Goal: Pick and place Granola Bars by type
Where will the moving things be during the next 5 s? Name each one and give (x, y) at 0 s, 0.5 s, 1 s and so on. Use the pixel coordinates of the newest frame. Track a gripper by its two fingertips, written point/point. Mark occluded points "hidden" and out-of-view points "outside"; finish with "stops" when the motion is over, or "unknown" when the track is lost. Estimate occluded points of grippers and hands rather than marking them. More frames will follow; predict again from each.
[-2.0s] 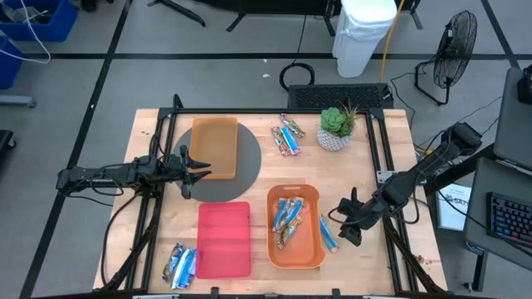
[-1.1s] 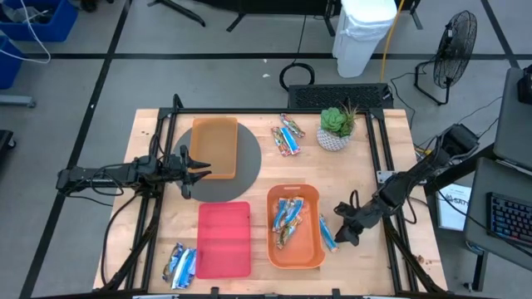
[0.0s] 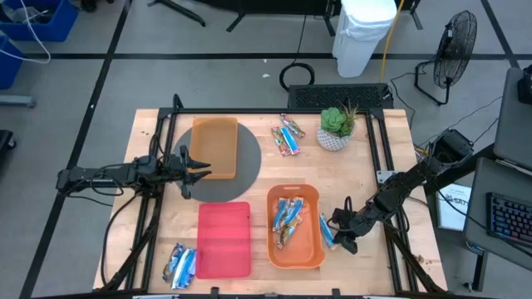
blue granola bar: (327, 232) (328, 228) (334, 201) (331, 179) (330, 174) (330, 173) (338, 173) (356, 198) (365, 206) (348, 205) (322, 206)
robot's right gripper: (333, 243)/(333, 243) (335, 239)/(335, 239) (338, 212)/(338, 212) (332, 192)/(332, 192) (330, 185)/(330, 185) (330, 185)/(330, 185) (336, 185)/(336, 185) (366, 212)/(366, 212) (375, 218)/(375, 218) (349, 208)/(349, 208) (329, 221)/(329, 221)

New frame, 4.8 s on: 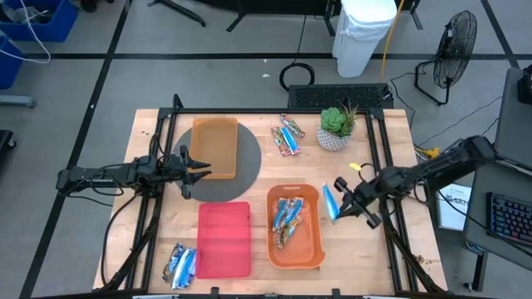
blue granola bar: (330, 203) (309, 209) (298, 215) (298, 223) (298, 223) (296, 223) (304, 230) stops
robot's right gripper: (335, 215)/(335, 215) (315, 224)/(315, 224) (305, 226)/(305, 226) (305, 233)/(305, 233) (304, 233)/(304, 233) (302, 233)/(302, 231) (301, 234)/(299, 225) (318, 205)/(317, 198) (323, 192)/(322, 186) (330, 179)/(329, 173) (334, 175)/(334, 170)

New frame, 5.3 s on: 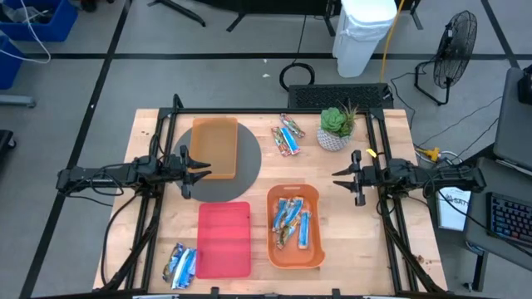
robot's right gripper: (334, 180)/(333, 174) (333, 180)/(333, 174) (332, 169)/(333, 164) (301, 136)/(303, 130) (296, 124)/(298, 119) (293, 132)/(295, 127) (298, 143)/(300, 138) (296, 150)/(299, 143) (298, 147)/(302, 140) (298, 151)/(302, 144) (296, 153)/(300, 146)

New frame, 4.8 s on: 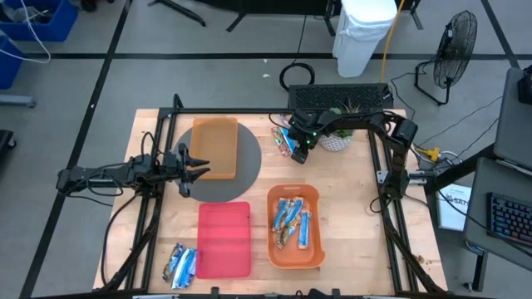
blue, green and pink granola bar: (289, 140) (288, 139) (287, 138) (286, 139) (285, 138) (283, 138) (283, 136) (280, 140) (278, 139) (267, 159) (260, 171)
robot's right gripper: (297, 154)/(300, 147) (292, 149)/(296, 142) (290, 150)/(293, 143) (288, 151)/(292, 144) (286, 154)/(290, 149) (284, 149)/(288, 144) (283, 142)/(288, 137) (284, 144)/(284, 144) (280, 137)/(280, 137) (270, 157)/(270, 157) (266, 168)/(266, 168)

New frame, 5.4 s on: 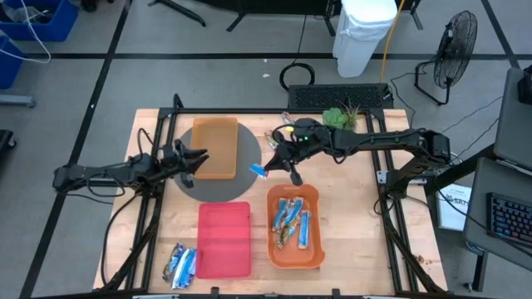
blue, green and pink granola bar: (258, 170) (257, 163) (256, 156) (256, 153) (257, 154) (257, 155) (256, 155) (255, 155) (238, 151) (218, 148) (208, 148)
robot's left gripper: (207, 151)/(208, 156) (223, 154)/(226, 166) (246, 146)/(252, 161) (255, 150)/(261, 164) (256, 148)/(262, 162) (254, 145)/(260, 157) (259, 153)/(259, 154) (256, 152)/(256, 152) (238, 150)/(239, 150) (214, 144)/(214, 144) (204, 141)/(204, 141)
robot's right gripper: (264, 168)/(264, 168) (263, 165)/(263, 165) (261, 154)/(261, 154) (261, 150)/(261, 150) (261, 151)/(261, 151) (261, 151)/(261, 151) (261, 151)/(261, 151) (265, 153)/(264, 144) (295, 153)/(294, 142) (325, 151)/(326, 141) (335, 154)/(336, 144)

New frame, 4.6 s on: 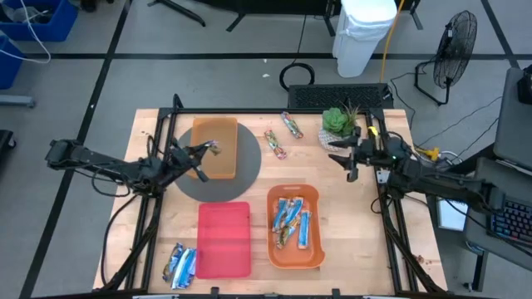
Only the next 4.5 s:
blue, green and pink granola bar: (214, 147) (207, 149) (203, 150) (204, 152) (208, 154) (212, 154) stops
robot's left gripper: (210, 142)/(210, 142) (204, 140)/(204, 140) (204, 140)/(204, 140) (202, 141)/(202, 141) (209, 143)/(209, 143) (209, 143)/(213, 145) (231, 119)/(236, 123) (273, 110)/(276, 114) (287, 119)/(289, 123) (284, 120)/(286, 124)

